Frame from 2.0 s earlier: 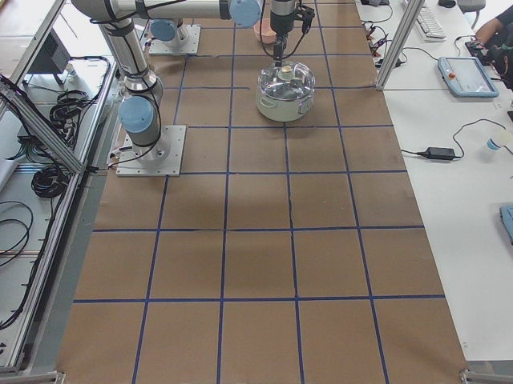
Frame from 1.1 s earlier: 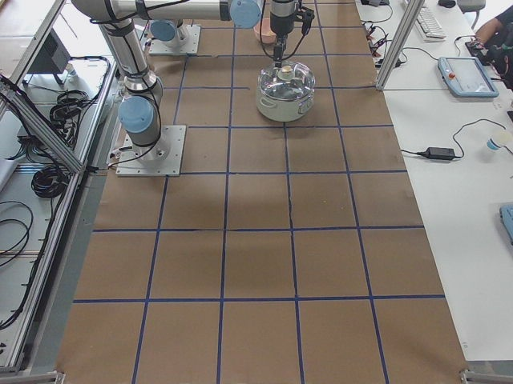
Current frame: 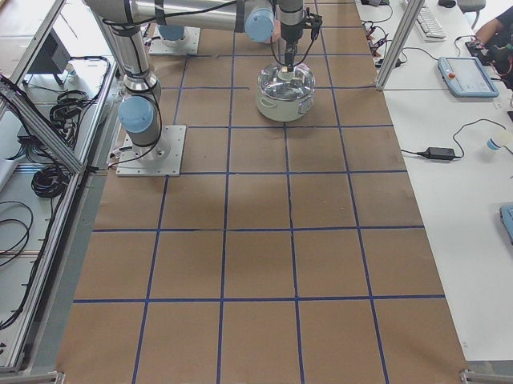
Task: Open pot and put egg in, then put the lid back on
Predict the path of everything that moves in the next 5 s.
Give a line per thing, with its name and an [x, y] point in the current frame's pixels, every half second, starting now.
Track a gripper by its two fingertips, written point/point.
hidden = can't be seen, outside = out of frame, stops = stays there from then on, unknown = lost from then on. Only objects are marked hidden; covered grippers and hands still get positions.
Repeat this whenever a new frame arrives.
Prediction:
glass pot lid: [286, 80] [286, 80] [286, 80] [286, 80] [286, 80] [287, 80] [292, 77] [297, 74] [301, 72] [305, 69] [307, 70]
robot's left gripper: [267, 3]/[269, 13] [269, 16]/[273, 26] [264, 23]/[271, 31] [263, 25]/[271, 33] [265, 25]/[272, 33] [265, 28]/[272, 36] stops
robot's right gripper: [294, 55]/[290, 72] [293, 55]/[289, 71] [290, 61]/[286, 76] [290, 64]/[287, 78] [288, 66]/[285, 81] [287, 68]/[285, 80] [289, 69]/[287, 77] [299, 64]/[298, 72] [307, 65]/[305, 73] [307, 58]/[305, 66] [309, 56]/[307, 64]

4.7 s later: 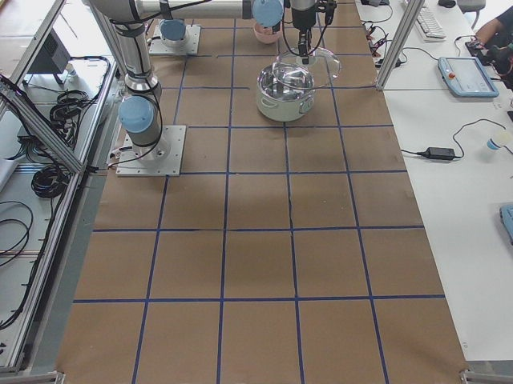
glass pot lid: [306, 68] [307, 72] [307, 75] [307, 78] [306, 78] [306, 78] [306, 78] [307, 81] [307, 84] [308, 87] [307, 88]
robot's left gripper: [265, 30]/[273, 38] [265, 30]/[272, 38] [264, 32]/[271, 39] [265, 33]/[271, 39] [266, 34]/[270, 39] [268, 33]/[271, 37] [273, 25]/[277, 29] [282, 19]/[286, 24] [286, 32]/[290, 36] [289, 49]/[292, 52] [293, 63]/[296, 68]
robot's right gripper: [308, 56]/[306, 64] [310, 60]/[308, 68] [310, 64]/[308, 73] [309, 65]/[308, 74] [308, 66]/[307, 75] [308, 66]/[307, 75] [308, 66]/[307, 75] [308, 66]/[307, 75] [308, 67]/[307, 75] [309, 74]/[309, 83] [310, 76]/[310, 85]

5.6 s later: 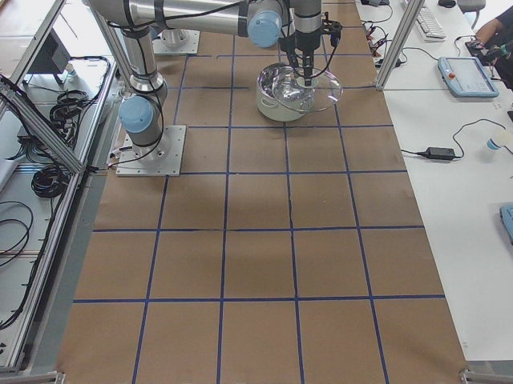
glass pot lid: [307, 89] [307, 88] [306, 88] [304, 88] [301, 87] [298, 86] [295, 81] [291, 75] [287, 74] [283, 73] [281, 75]
robot's left gripper: [295, 71]/[297, 76] [293, 76]/[295, 82] [292, 79]/[294, 84] [292, 74]/[295, 82] [294, 52]/[298, 62] [288, 20]/[293, 29] outside outside outside stops
robot's right gripper: [309, 77]/[308, 86] [308, 77]/[308, 85] [308, 76]/[308, 85] [308, 76]/[308, 85] [305, 77]/[304, 86] [301, 75]/[301, 84] [298, 66]/[298, 74] [293, 63]/[291, 71] [287, 64]/[285, 72] [284, 65]/[282, 74] [283, 66]/[281, 74]

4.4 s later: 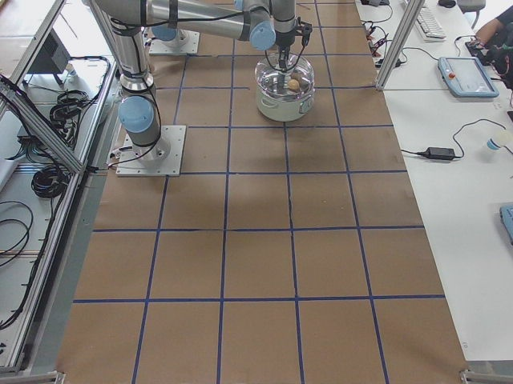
robot's right gripper: [284, 65]/[283, 74] [283, 66]/[281, 75] [283, 66]/[282, 75] [284, 67]/[282, 76] [284, 67]/[282, 76] [284, 68]/[283, 76] [284, 68]/[283, 77] [285, 67]/[283, 77] [289, 66]/[287, 77] [302, 59]/[300, 73] [292, 48]/[288, 64]

